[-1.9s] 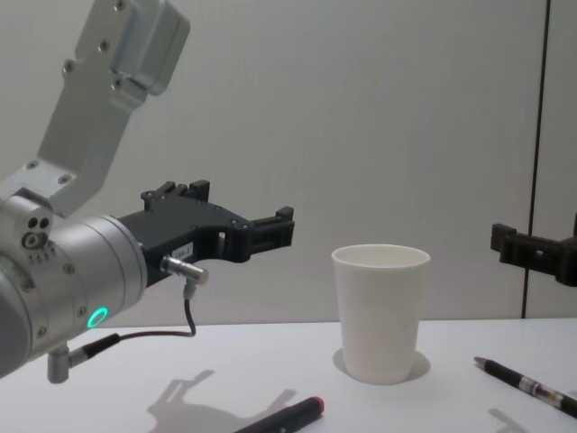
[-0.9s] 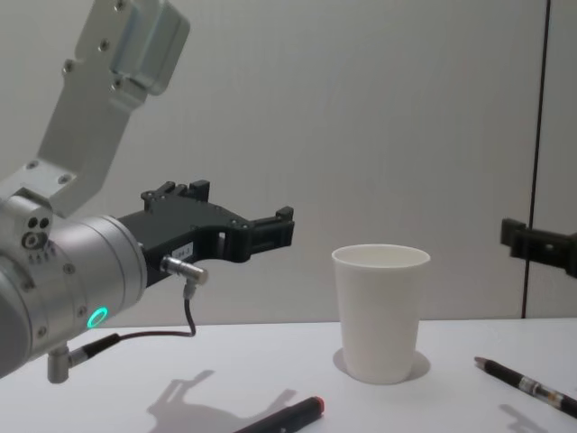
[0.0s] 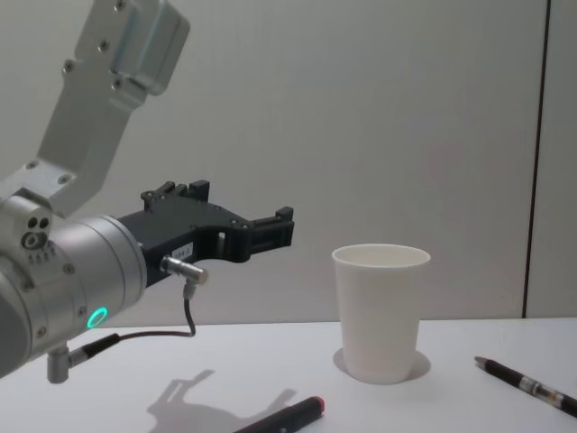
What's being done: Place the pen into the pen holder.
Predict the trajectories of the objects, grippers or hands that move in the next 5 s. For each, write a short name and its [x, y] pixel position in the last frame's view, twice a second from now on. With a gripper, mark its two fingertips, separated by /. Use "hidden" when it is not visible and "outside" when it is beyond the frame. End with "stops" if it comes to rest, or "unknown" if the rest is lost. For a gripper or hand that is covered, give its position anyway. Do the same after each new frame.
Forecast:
right gripper: outside outside outside outside [537, 333]/[575, 310] [525, 353]/[575, 327] [509, 378]/[573, 348] [501, 392]/[567, 363] [499, 393]/[557, 369] [502, 392]/[553, 371] [506, 390]/[552, 372]

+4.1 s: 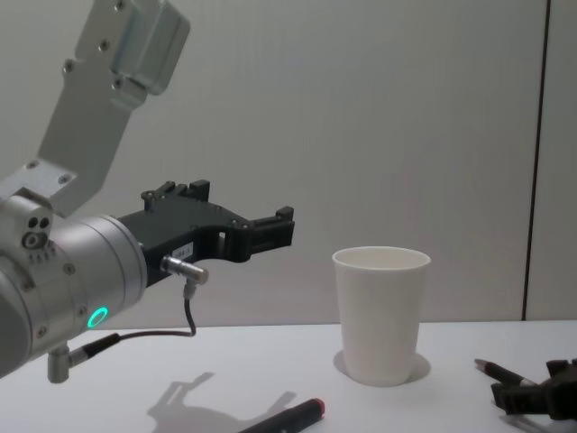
black ballpoint pen with silver tip: [545, 393] [546, 394] [547, 395] [548, 395] [549, 395] [551, 394] [556, 391] [562, 388] [556, 368] [541, 336] [511, 278]
right gripper: [499, 393]/[554, 370] [503, 392]/[553, 371] [507, 390]/[552, 372] [512, 389]/[551, 374] [519, 388]/[551, 375] [528, 385]/[552, 376] [534, 381]/[554, 374] [541, 377]/[556, 370] [534, 356]/[548, 349] [518, 323]/[533, 316] [488, 265]/[504, 256]

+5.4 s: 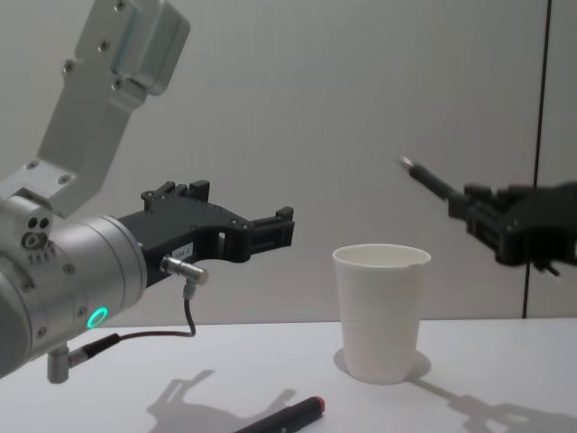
black ballpoint pen with silver tip: [478, 216] [435, 151] [398, 153] [377, 166] [372, 169] [376, 167] [376, 170] [377, 174] [372, 176] [363, 184] [355, 194]
right gripper: [455, 206]/[472, 194] [413, 138]/[433, 125] [374, 143]/[393, 131] [354, 154]/[374, 143] [351, 156]/[370, 145] [355, 154]/[373, 143] [356, 159]/[374, 148] [357, 163]/[375, 152] [353, 166]/[370, 155] [345, 174]/[362, 163] [338, 185]/[354, 174]

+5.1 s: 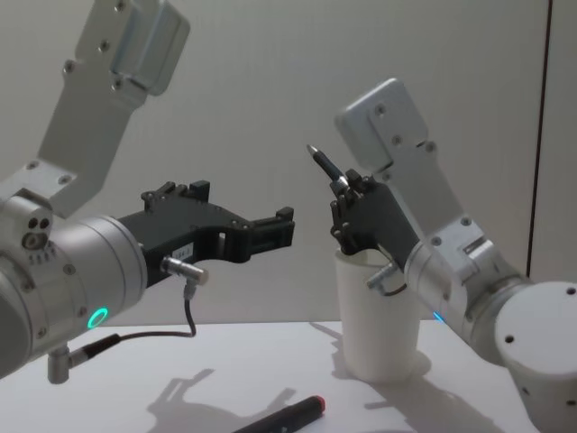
black ballpoint pen with silver tip: [353, 196] [369, 259] [377, 289] [378, 292] stops
left gripper: [201, 188]/[286, 215] [201, 188]/[286, 215] [201, 188]/[286, 215] [201, 188]/[286, 215] [201, 188]/[286, 215] [201, 188]/[286, 215] [201, 188]/[286, 215] [201, 188]/[286, 215] [201, 188]/[286, 215] [206, 200]/[290, 226] [214, 227]/[296, 253]
right gripper: [336, 188]/[352, 176] [325, 199]/[358, 173] [312, 209]/[369, 166] [321, 192]/[393, 144] [354, 187]/[429, 143] [403, 203]/[482, 167] [446, 217]/[526, 190] [479, 229]/[558, 210] [499, 235]/[575, 222] stops

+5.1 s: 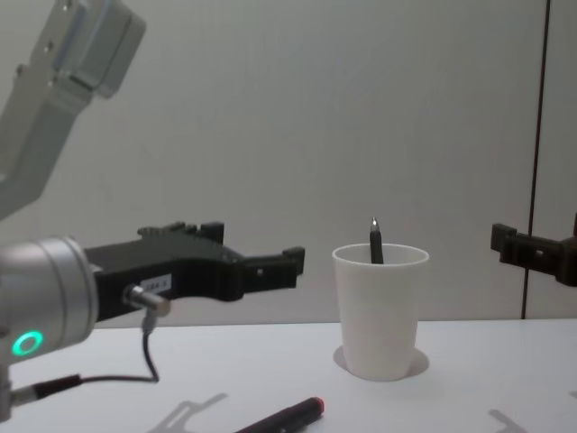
black marker with red ends: [255, 431] [255, 431] [255, 431] [255, 431] [255, 431] [255, 431] [255, 431] [255, 431] [252, 431] [244, 418] [241, 338]
left gripper: [215, 233]/[297, 258] [217, 290]/[298, 320] [220, 348]/[300, 391] [207, 376]/[288, 406] [195, 404]/[276, 421] [186, 426]/[265, 431] [192, 429]/[255, 431] [198, 431]/[245, 431] [206, 431]/[230, 431] [210, 420]/[228, 430] [214, 340]/[233, 351]

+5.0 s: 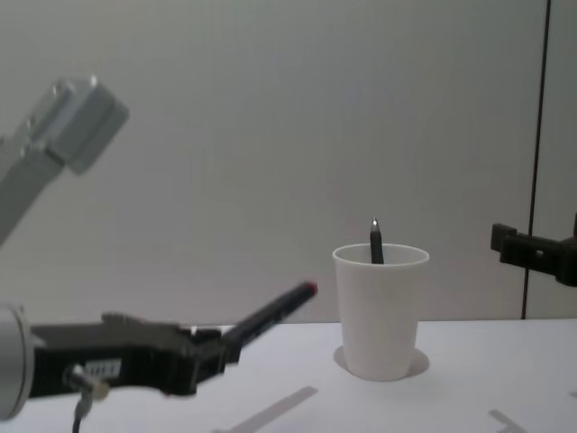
black marker with red ends: [241, 338] [272, 265] [326, 235] [378, 215] [418, 199] [434, 185] [442, 175] [455, 165] [464, 159] [467, 158] [469, 158]
left gripper: [214, 340]/[233, 351] [244, 267]/[265, 277] [296, 237]/[316, 247] [345, 220]/[367, 229] [383, 207]/[406, 214] [400, 195]/[424, 200] [409, 186]/[433, 190] [421, 177]/[446, 181] [428, 172]/[454, 176] stops
right gripper: [499, 235]/[575, 222] [499, 235]/[575, 222] [499, 235]/[575, 222] [499, 235]/[575, 222] [499, 235]/[575, 222] [499, 235]/[575, 222] [499, 235]/[575, 222] [499, 235]/[575, 222] [497, 232]/[575, 219] [511, 230]/[575, 217] [537, 231]/[575, 219]

